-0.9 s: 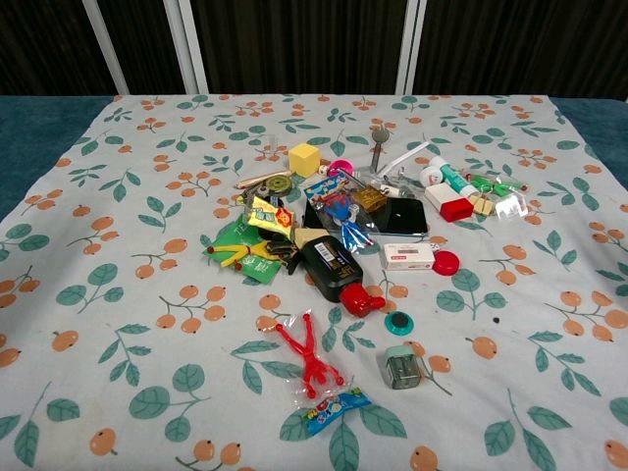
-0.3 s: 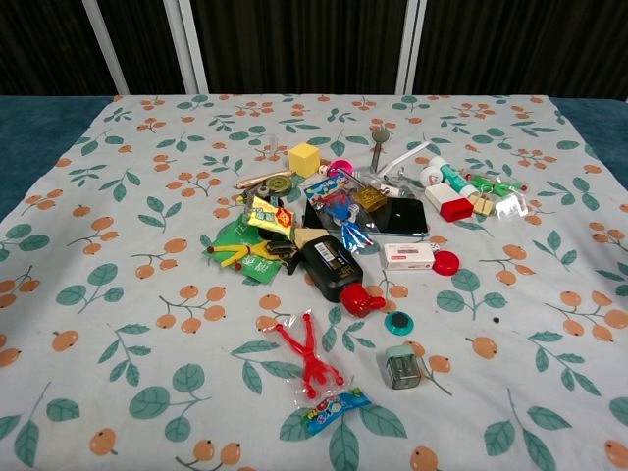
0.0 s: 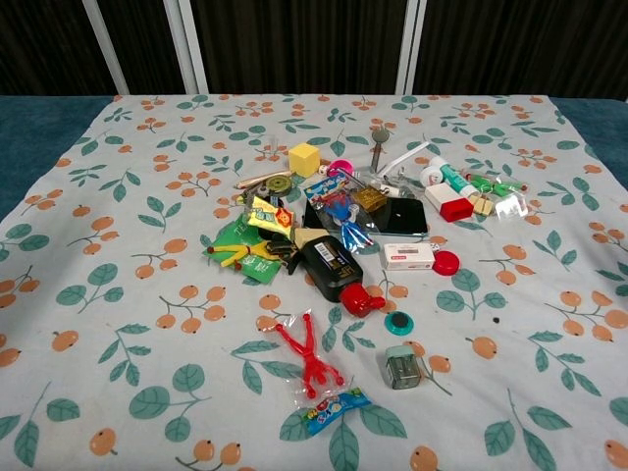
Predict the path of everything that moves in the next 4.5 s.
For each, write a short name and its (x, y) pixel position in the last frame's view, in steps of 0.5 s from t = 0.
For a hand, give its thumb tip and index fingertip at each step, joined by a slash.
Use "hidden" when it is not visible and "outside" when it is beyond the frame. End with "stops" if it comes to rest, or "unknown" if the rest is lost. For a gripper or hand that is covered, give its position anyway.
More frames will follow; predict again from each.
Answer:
small green translucent pencil sharpener: (402, 367) (402, 367) (402, 367) (402, 367) (402, 367) (402, 367) (402, 368) (403, 372) (405, 370) (422, 258)
right robot hand: outside outside (571, 341)/(503, 234) (521, 384)/(454, 285) (469, 393)/(417, 313) (429, 395)/(389, 332) (416, 392)/(386, 339) (406, 396)/(383, 352) (404, 391)/(386, 351) (422, 274)/(405, 239)

